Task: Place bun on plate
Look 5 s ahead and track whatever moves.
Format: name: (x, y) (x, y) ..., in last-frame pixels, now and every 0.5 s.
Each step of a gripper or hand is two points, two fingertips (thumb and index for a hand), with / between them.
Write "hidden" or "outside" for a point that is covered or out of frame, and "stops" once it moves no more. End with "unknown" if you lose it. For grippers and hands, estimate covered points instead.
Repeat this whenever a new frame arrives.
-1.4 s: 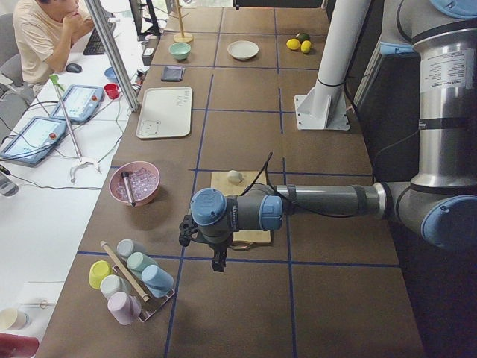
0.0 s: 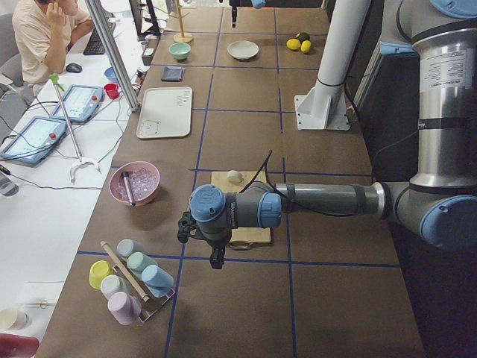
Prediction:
round cream plate: (243, 50) (243, 50) (243, 51) (239, 56) (231, 66) (233, 81) (238, 98) (241, 110) stops
hand on the left: (49, 7)/(55, 3) (48, 7)/(55, 3) (47, 8)/(54, 4) (48, 8)/(54, 4) (50, 8)/(54, 4) (53, 9)/(57, 7) (55, 10)/(61, 11) (57, 11)/(64, 14) (57, 12)/(65, 15) (60, 13)/(68, 15) (65, 14)/(73, 16)
hand on the right: (90, 19)/(97, 20) (90, 19)/(97, 20) (90, 19)/(97, 20) (90, 19)/(97, 20) (90, 19)/(97, 20) (90, 19)/(97, 20) (90, 19)/(97, 20) (90, 19)/(97, 20) (90, 19)/(97, 20) (89, 19)/(93, 20) (88, 19)/(86, 20)
robot's left gripper: (221, 263)/(226, 236) (222, 264)/(226, 237) (222, 264)/(227, 237) (222, 264)/(227, 237) (222, 264)/(227, 237) (223, 264)/(227, 237) (222, 263)/(227, 236) (222, 262)/(227, 235) (220, 261)/(225, 234) (214, 256)/(221, 230) (205, 250)/(213, 224)
robot's right gripper: (235, 32)/(235, 27) (241, 44)/(241, 38) (243, 45)/(243, 41) (242, 45)/(242, 45) (233, 54)/(233, 54) (232, 82)/(232, 82) (242, 99)/(242, 98) (243, 98)/(244, 96) (224, 67)/(226, 60) (212, 25)/(211, 17) (227, 4)/outside

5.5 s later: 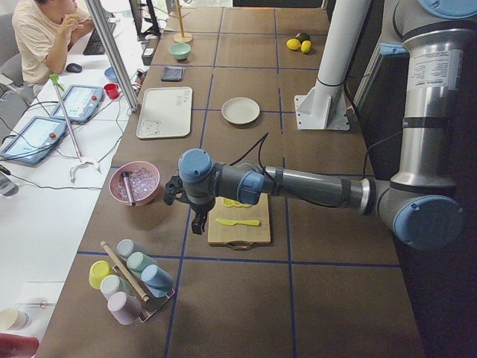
small white bun: hidden (235, 177) (235, 177) (235, 177) (235, 176) (235, 175) (231, 143) (238, 119) (241, 114) (244, 114) (245, 115)
hand on the left: (70, 16)/(78, 17) (61, 11)/(69, 12) stops
hand on the right: (87, 19)/(81, 20) (90, 19)/(95, 20) stops
robot's left gripper: (203, 226)/(211, 203) (218, 193)/(222, 174) (234, 180)/(237, 163) (237, 180)/(240, 166) (238, 181)/(240, 168) (238, 175)/(238, 173) (233, 149)/(234, 148) (240, 118)/(240, 118) (245, 111)/(245, 110) (246, 112)/(245, 103) (239, 116)/(239, 104)

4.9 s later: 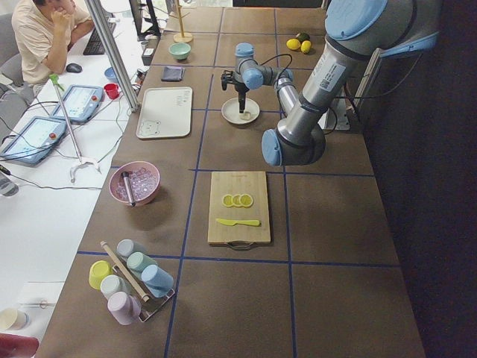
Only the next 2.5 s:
robot's left gripper: (241, 114)/(241, 102) (222, 135)/(226, 122) (192, 181)/(203, 164) (190, 247)/(202, 223) (208, 280)/(218, 252) (207, 282)/(218, 253)

